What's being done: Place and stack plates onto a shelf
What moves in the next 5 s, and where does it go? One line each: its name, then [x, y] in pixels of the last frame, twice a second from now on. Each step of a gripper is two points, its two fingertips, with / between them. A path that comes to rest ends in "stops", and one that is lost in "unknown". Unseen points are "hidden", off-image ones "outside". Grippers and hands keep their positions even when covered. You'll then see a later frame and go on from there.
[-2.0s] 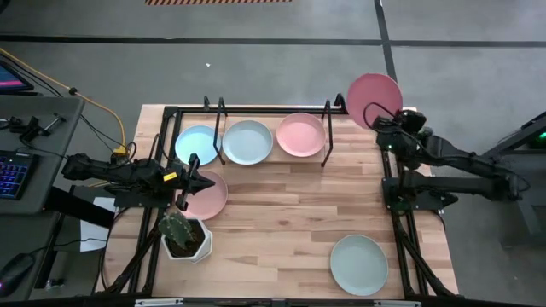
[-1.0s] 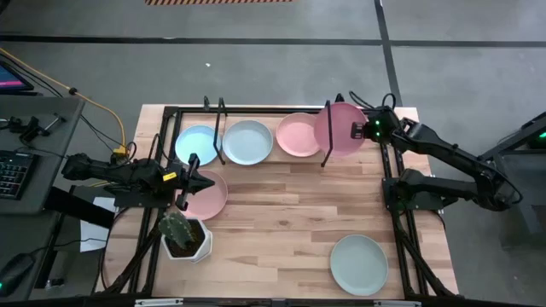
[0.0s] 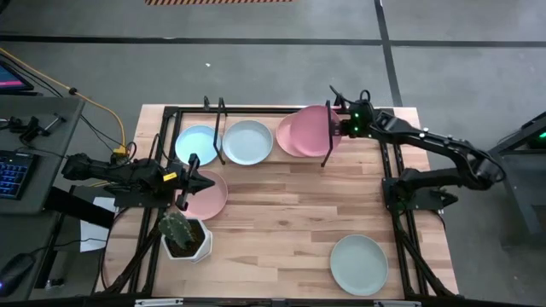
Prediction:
dark pink plate: [316, 131] [310, 130] [306, 132] [302, 133] stops
robot's left gripper: [215, 184]/[215, 184] [215, 184]/[215, 184] [215, 184]/[215, 184] [215, 184]/[215, 184] [215, 184]/[215, 184] [215, 184]/[215, 184] [215, 184]/[215, 184] [220, 180]/[220, 183] [228, 169]/[230, 177] [228, 180]/[233, 187] [223, 183]/[230, 189]
robot's right gripper: [337, 127]/[337, 127] [332, 127]/[332, 127] [327, 126]/[333, 126] [337, 133]/[344, 131] [343, 143]/[347, 140] [336, 159]/[337, 159] [336, 162]/[336, 162] [332, 162]/[332, 161] stops

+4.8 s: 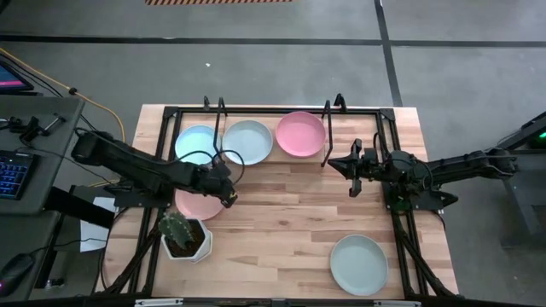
light pink plate: [201, 195] [198, 194] [201, 181] [219, 187] [248, 195] [269, 163] [290, 131] [301, 128] [305, 131] stops
robot's left gripper: [224, 182]/[230, 188] [222, 186]/[228, 192] [225, 190]/[227, 192] [230, 205]/[230, 205] [249, 213]/[249, 213] [264, 174]/[264, 174] [281, 155]/[281, 155] [292, 151]/[292, 151] [297, 147]/[296, 148] [296, 142]/[295, 149] [284, 141]/[283, 152]

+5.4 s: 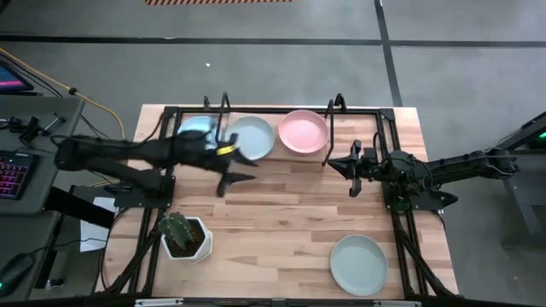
grey-green plate: [359, 265] [359, 265] [359, 265] [359, 265] [359, 266] [308, 239] [304, 232] [304, 232] [304, 232] [303, 232] [295, 235]
robot's left gripper: [258, 166]/[256, 176] [234, 165]/[234, 175] stops
robot's right gripper: [328, 162]/[328, 162] [328, 162]/[328, 162] [320, 197]/[321, 195] [347, 256]/[349, 252] [358, 268]/[358, 268] [311, 240]/[311, 240] [313, 221]/[313, 221] [328, 219]/[330, 218] [322, 221]/[329, 217] [321, 226]/[326, 224] [315, 226]/[315, 226]

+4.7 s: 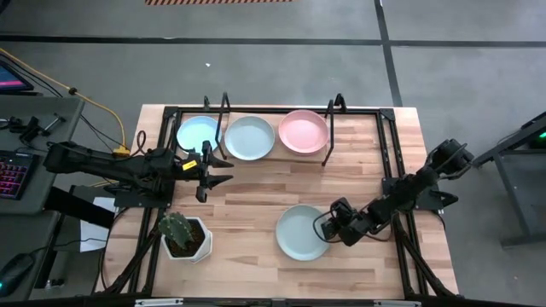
grey-green plate: [303, 232] [289, 237] [265, 176] [256, 147] [250, 131] [248, 134] stops
robot's left gripper: [234, 166]/[234, 176] [234, 166]/[234, 175] [233, 163]/[233, 173] [233, 164]/[232, 174] [233, 164]/[232, 174] [232, 164]/[232, 174] [232, 164]/[232, 174] [233, 164]/[232, 174] [233, 166]/[233, 176] [234, 167]/[233, 176] [232, 146]/[234, 156]
robot's right gripper: [322, 226]/[324, 225] [305, 222]/[305, 222] [279, 168]/[279, 168] [282, 115]/[282, 115] [270, 117]/[270, 117] [268, 120]/[268, 120] [264, 123]/[271, 119] [277, 129]/[284, 121] [294, 147]/[298, 140] [314, 145]/[314, 145] [301, 160]/[301, 160]

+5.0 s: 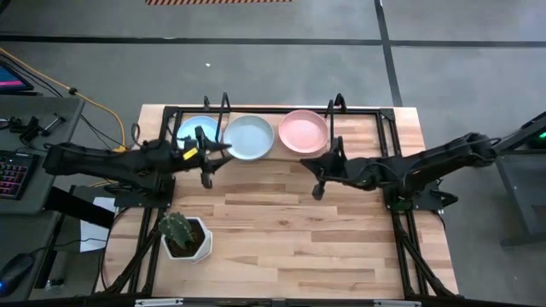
grey-green plate: [248, 137] [248, 137] [249, 137] [251, 136] [252, 134] [254, 134] [256, 134] stops
wooden shelf with black frame: [276, 136] [276, 136] [276, 135] [278, 134] [280, 134] [281, 133] [283, 132] stops
robot's left gripper: [232, 146]/[234, 156] [192, 122]/[196, 125] [194, 154]/[194, 154] [198, 153]/[198, 153] [200, 144]/[200, 144] [186, 142]/[186, 142] [188, 143]/[188, 143] [195, 143]/[195, 143] [199, 144]/[199, 144] [195, 151]/[195, 151] [196, 160]/[196, 160]

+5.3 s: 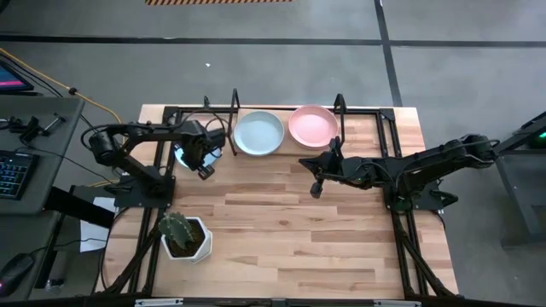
small light blue plate: [198, 148] [198, 147] [198, 148] [198, 147] [199, 149] [206, 163] [217, 178] [231, 198] [242, 194] [252, 190] [263, 186]
robot's left gripper: [190, 167]/[190, 167] [190, 176]/[190, 176] [200, 168]/[200, 168] [203, 163]/[203, 163] [197, 160]/[197, 160] [201, 174]/[201, 174] [215, 200]/[215, 200] [241, 212]/[241, 212] [276, 202]/[276, 202] [266, 191]/[266, 191] [242, 177]/[242, 177]
robot's right gripper: [299, 161]/[299, 160] [299, 161]/[299, 160] [300, 161]/[300, 161] [300, 161]/[300, 161] [299, 160]/[299, 160] [299, 160]/[299, 160] [299, 160]/[299, 160] [299, 160]/[299, 160] [299, 160]/[299, 160] [299, 164]/[299, 164] [290, 176]/[297, 170]

